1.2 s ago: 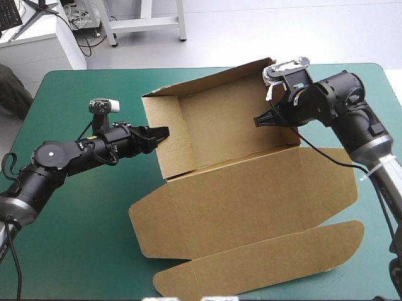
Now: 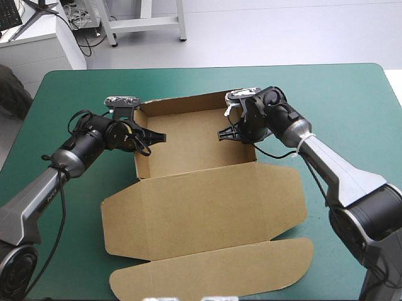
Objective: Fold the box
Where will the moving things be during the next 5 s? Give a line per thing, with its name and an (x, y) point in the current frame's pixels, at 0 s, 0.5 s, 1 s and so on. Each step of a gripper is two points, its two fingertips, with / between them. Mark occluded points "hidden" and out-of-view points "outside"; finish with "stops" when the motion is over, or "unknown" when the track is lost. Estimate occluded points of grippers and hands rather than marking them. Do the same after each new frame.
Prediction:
brown cardboard box: (205, 198) (206, 200) (208, 200) (210, 199) (214, 199) (214, 199) (214, 199) (214, 199) (214, 199) (239, 185) (273, 170)
left gripper: (141, 137)/(146, 136) (144, 141)/(149, 140) (148, 141)/(153, 140) (149, 140)/(157, 138) (144, 140)/(163, 139) (124, 122)/(146, 125) (85, 138)/(107, 157) (71, 179)/(86, 197) (73, 226)/(77, 230) (73, 233)/(75, 235) (73, 233)/(75, 235)
right gripper: (242, 134)/(247, 133) (242, 136)/(247, 136) (241, 133)/(247, 133) (239, 127)/(249, 126) (239, 122)/(255, 120) (241, 112)/(258, 110) (244, 101)/(261, 100) (242, 112)/(258, 110) (238, 132)/(253, 129) (269, 127)/(278, 126) (310, 120)/(315, 120)

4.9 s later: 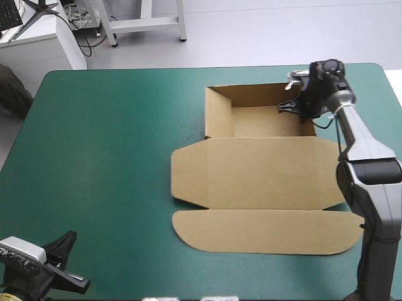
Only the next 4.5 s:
brown cardboard box: (266, 171) (332, 164) (348, 166) (352, 166) stops
right gripper: (301, 119)/(306, 119) (385, 124)/(390, 125) (401, 133)/(401, 134) (401, 132)/(401, 136) outside outside outside (330, 247)/(346, 227) (332, 263)/(346, 238) (331, 263)/(344, 238)

